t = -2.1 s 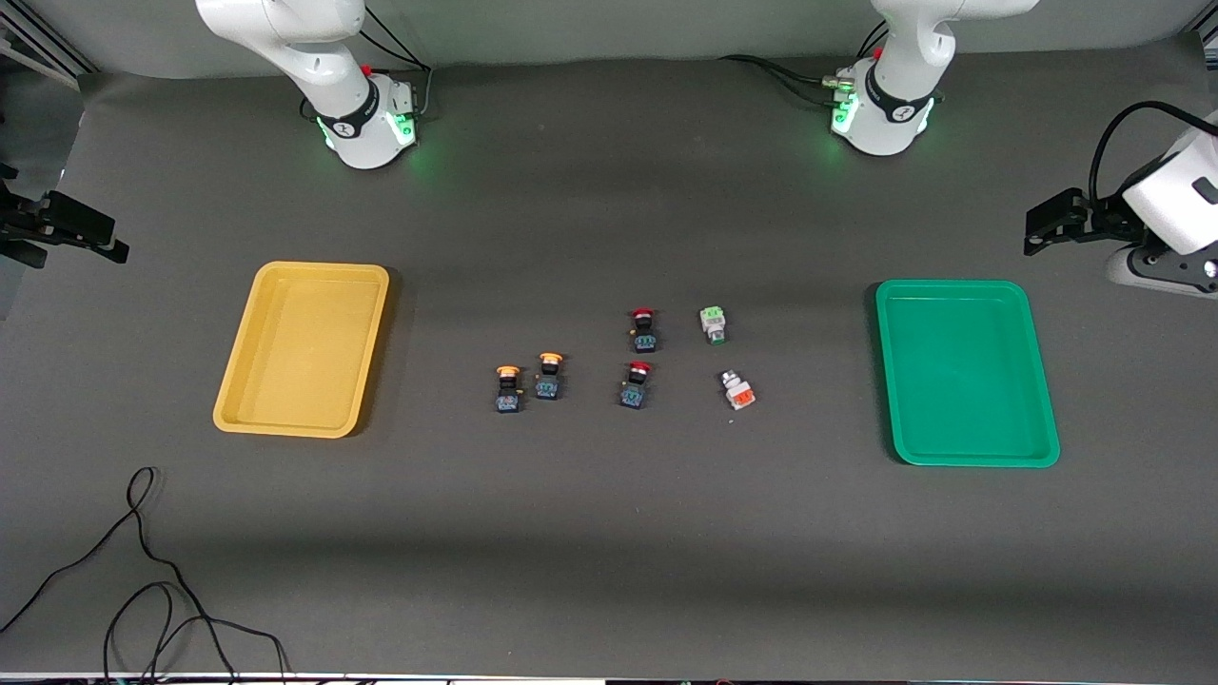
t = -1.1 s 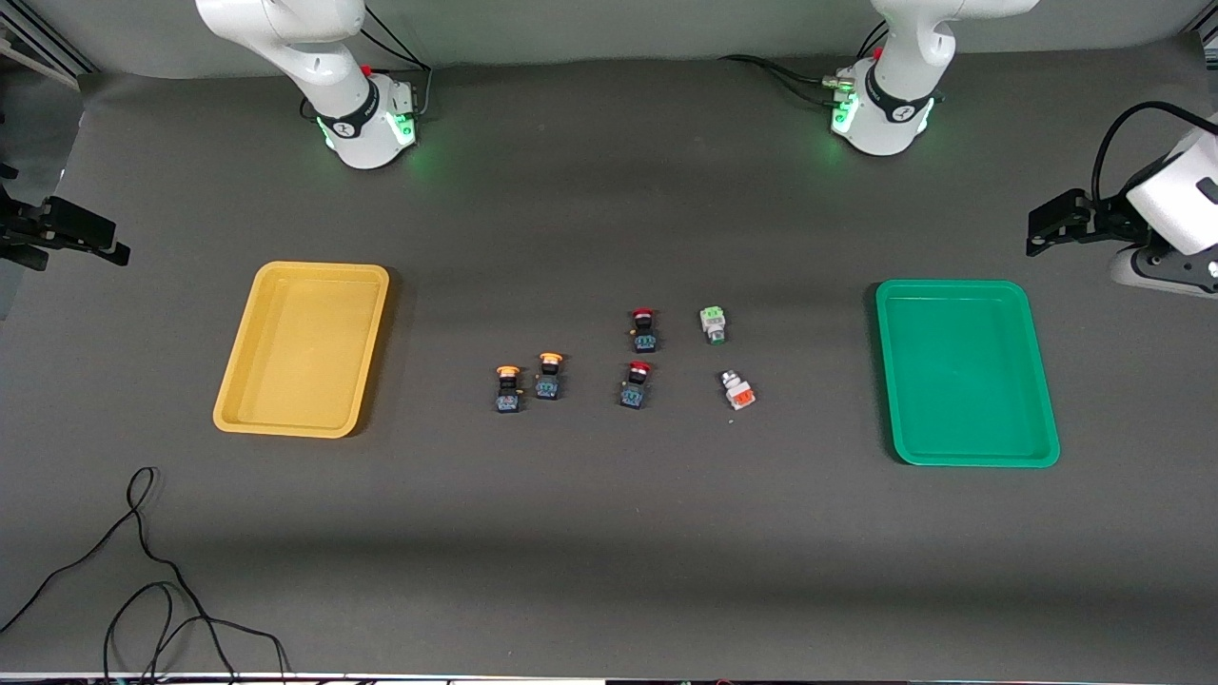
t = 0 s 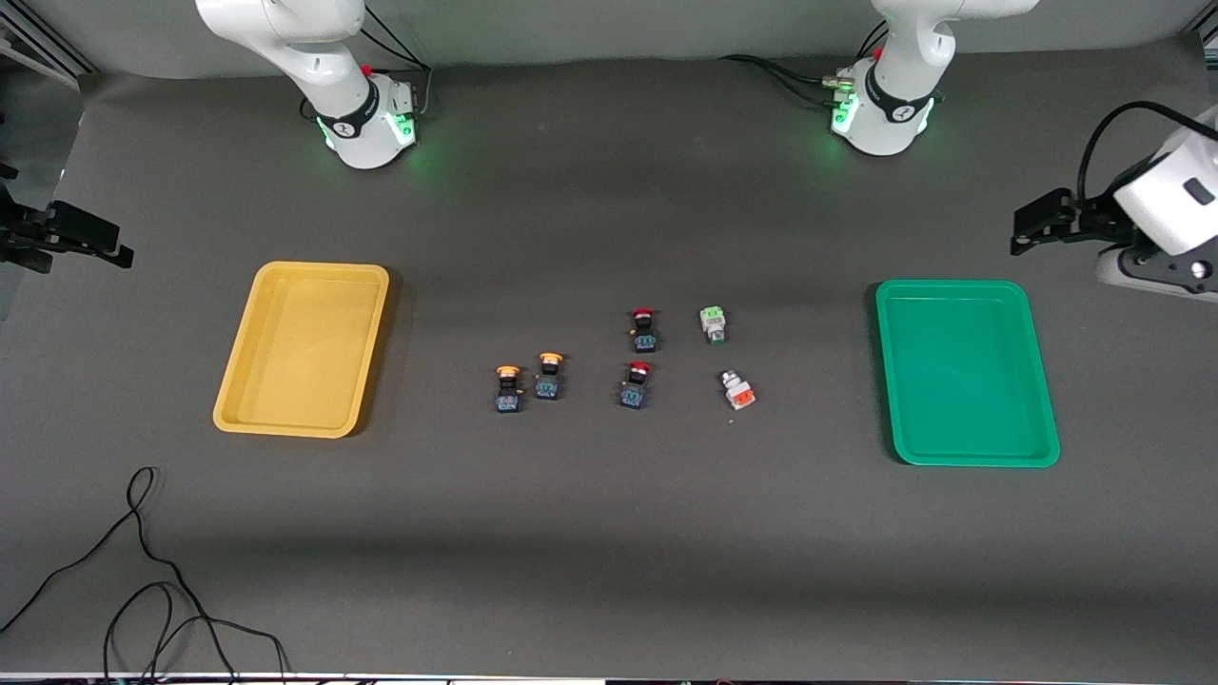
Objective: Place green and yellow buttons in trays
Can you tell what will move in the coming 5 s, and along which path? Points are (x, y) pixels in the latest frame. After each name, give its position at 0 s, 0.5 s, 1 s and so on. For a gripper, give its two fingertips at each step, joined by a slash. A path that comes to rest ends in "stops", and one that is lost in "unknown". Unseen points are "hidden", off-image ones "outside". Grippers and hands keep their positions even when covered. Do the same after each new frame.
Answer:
white and green button: (712, 323) (712, 323) (712, 323) (712, 323) hidden hidden hidden hidden hidden (887, 336) (958, 372)
robot's left gripper: (1016, 248)/(1096, 261) (916, 249)/(993, 258) (771, 235)/(842, 236) (715, 234)/(783, 232) (704, 295)/(761, 292) (698, 333)/(748, 327) (690, 326)/(737, 321) (702, 326)/(723, 324) (735, 335)/(759, 332) (906, 336)/(932, 334) (940, 374)/(965, 374)
robot's right gripper: (53, 265)/(128, 261) (67, 277)/(141, 273) (102, 298)/(171, 293) (212, 340)/(277, 329) (316, 368)/(372, 359) (394, 378)/(447, 373) (442, 390)/(492, 387) (476, 398)/(525, 397) (485, 402)/(533, 400) (475, 409)/(524, 407) (478, 406)/(521, 405)

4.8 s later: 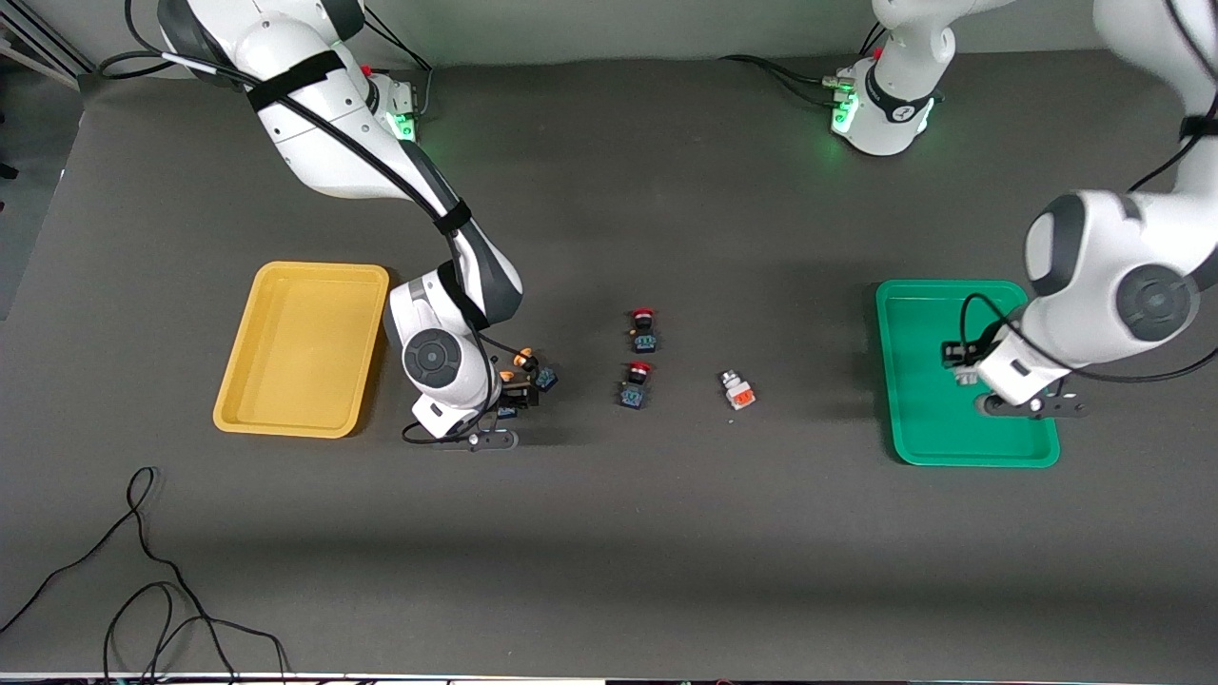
yellow-capped black button: (508, 394) (507, 392) (440, 379) (354, 366) (279, 356) (300, 355) (321, 354) (322, 354) (322, 354) hidden hidden
white and green button: (965, 367) (943, 382) (935, 386) hidden hidden hidden (934, 386) stops
white and orange button: (737, 390) (737, 390) (737, 390) (737, 390) (737, 390) hidden hidden hidden (739, 392) (770, 386) (860, 383)
robot's left gripper: (949, 362)/(975, 362) (925, 382)/(948, 384) (945, 387)/(997, 388) (1000, 387)/(1069, 385) (842, 380)/(908, 373) (738, 379)/(796, 365) (726, 395)/(774, 379) (723, 401)/(766, 384) (736, 403)/(755, 394) (779, 381)/(804, 373) (946, 358)/(974, 355)
robot's right gripper: (475, 406)/(523, 404) (490, 406)/(511, 406) (443, 399)/(466, 401) (302, 371)/(328, 374) (271, 368)/(294, 370) (300, 363)/(322, 364) (311, 363)/(332, 364) (293, 361)/(342, 360) (269, 361)/(324, 358) (340, 382)/(398, 379) (447, 380)/(502, 366)

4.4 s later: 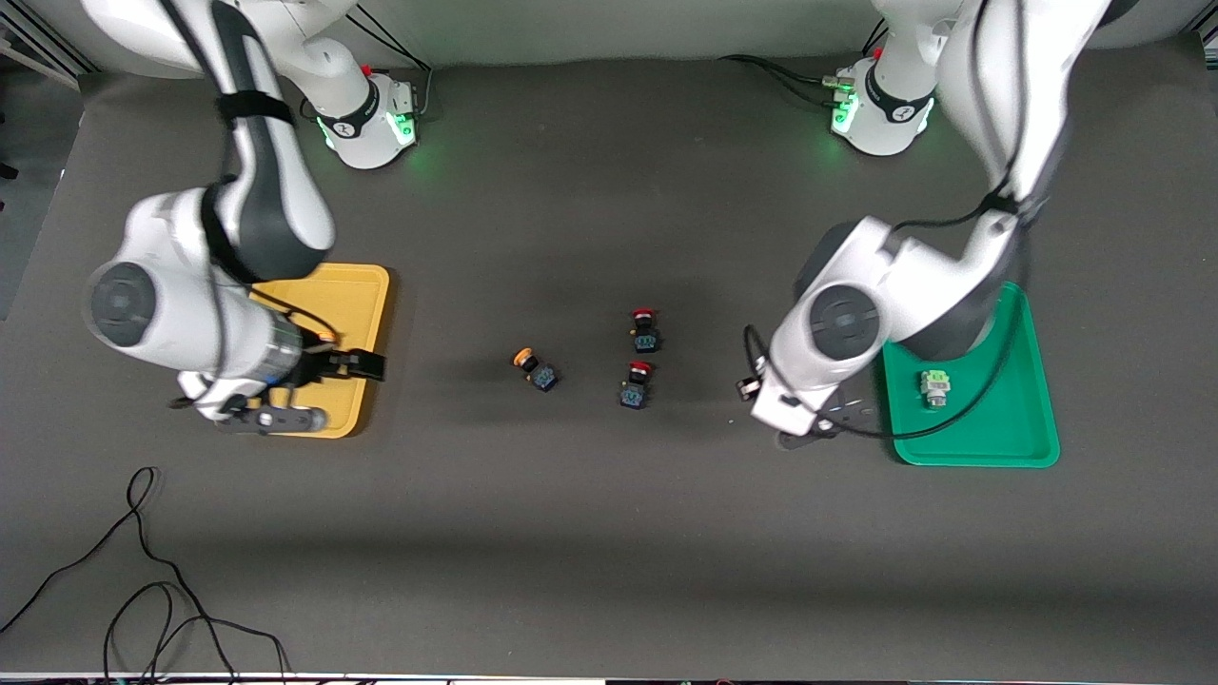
yellow-capped black button: (537, 369) (537, 369) (537, 369) (537, 369) (537, 369) (542, 360) (542, 360) (451, 355) (358, 351) (281, 352) (246, 361)
white and orange button: (754, 386) (844, 384) (934, 381) (1003, 380) (993, 384) stops
robot's left gripper: (763, 390)/(787, 382) (911, 356)/(939, 352) (1042, 378)/(1069, 378) (993, 383)/(1015, 384) (987, 385)/(1036, 386) (1062, 366)/(1129, 365) (1087, 322)/(1164, 321) (1057, 295)/(1137, 297) (1022, 270)/(1105, 273) stops
robot's right gripper: (322, 376)/(378, 375) (431, 385)/(487, 373) (498, 377)/(547, 358) (507, 401)/(547, 379) (508, 397)/(547, 375) (515, 386)/(554, 364) (521, 381)/(550, 365) (517, 384)/(538, 373) (375, 352)/(401, 345) (263, 352)/(290, 350) (227, 365)/(252, 361)

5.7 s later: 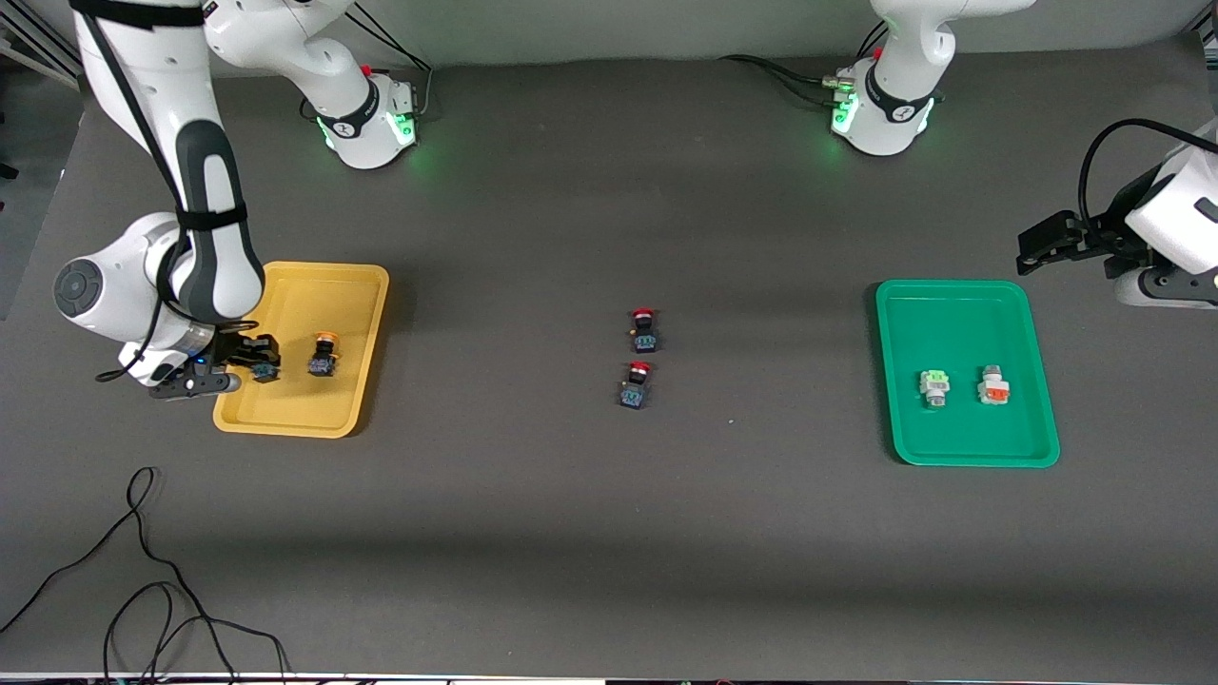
robot's right gripper: (253, 364)/(274, 361) (266, 368)/(287, 365) (253, 371)/(296, 364) (224, 360)/(270, 352) (192, 318)/(250, 309) (84, 282)/(160, 274) (33, 279)/(116, 273) (27, 277)/(110, 273) (33, 303)/(110, 296) (34, 298)/(110, 289) (26, 289)/(103, 277)

